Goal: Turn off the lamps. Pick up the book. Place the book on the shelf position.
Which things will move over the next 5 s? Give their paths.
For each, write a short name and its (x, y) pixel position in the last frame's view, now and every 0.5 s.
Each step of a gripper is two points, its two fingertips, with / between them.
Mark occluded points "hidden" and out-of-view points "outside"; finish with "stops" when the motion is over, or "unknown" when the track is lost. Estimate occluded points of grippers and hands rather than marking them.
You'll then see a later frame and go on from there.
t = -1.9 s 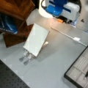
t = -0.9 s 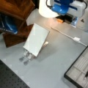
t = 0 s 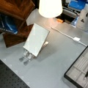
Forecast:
gripper: (75, 12)/(86, 16) (78, 14)/outside (79, 16)/outside (81, 19)/outside (84, 21)/(87, 22) (84, 24)/(84, 24) (83, 28)/(83, 28) (82, 32)/(82, 32) (82, 34)/(82, 34) (81, 37)/(81, 37) (81, 39)/(81, 39)

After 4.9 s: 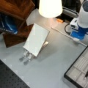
gripper: (81, 38)/(81, 38) (80, 40)/(80, 40) (79, 40)/(79, 40) (78, 41)/(78, 41) (78, 41)/(78, 41) (79, 41)/(79, 41) (80, 41)/(80, 41) (81, 38)/(81, 38) (81, 33)/(81, 33) (81, 29)/(81, 29) (79, 27)/(79, 27)

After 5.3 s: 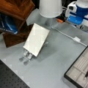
gripper: (77, 26)/(80, 28) (74, 24)/(85, 28) (73, 23)/(84, 29) (68, 28)/(79, 33) (61, 31)/(73, 37) (51, 36)/(64, 42) (46, 36)/(58, 42) (44, 34)/(54, 41) (42, 33)/(52, 40) (42, 32)/(50, 37) (44, 31)/(51, 37)

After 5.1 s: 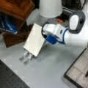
white book: (36, 40) (36, 40) (36, 40) (36, 40) (36, 40) (35, 40) (34, 40) (33, 41) (31, 40) (30, 36) (29, 30)
gripper: (44, 31)/(50, 37) (43, 30)/(50, 36) (43, 30)/(49, 35) (43, 31)/(49, 36) (44, 32)/(47, 35) (45, 34)/(46, 34) (44, 34)/(44, 34) (42, 34)/(42, 34) (40, 33)/(40, 33) (39, 29)/(40, 29) (39, 22)/(39, 23)

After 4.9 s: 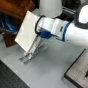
white book: (29, 31) (30, 25) (31, 19) (31, 12) (29, 7) (27, 3) (26, 1) (26, 1) (27, 1) (27, 2) (28, 4)
gripper: (39, 24)/(39, 24) (39, 16)/(40, 16) (42, 8)/(43, 8) (43, 4)/(44, 5) outside outside outside outside outside outside outside

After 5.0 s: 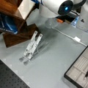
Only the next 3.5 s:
gripper: outside outside outside outside/(67, 5) (51, 7)/(66, 15) (48, 17)/(61, 22) (51, 23)/(64, 28) (53, 25)/(65, 30)

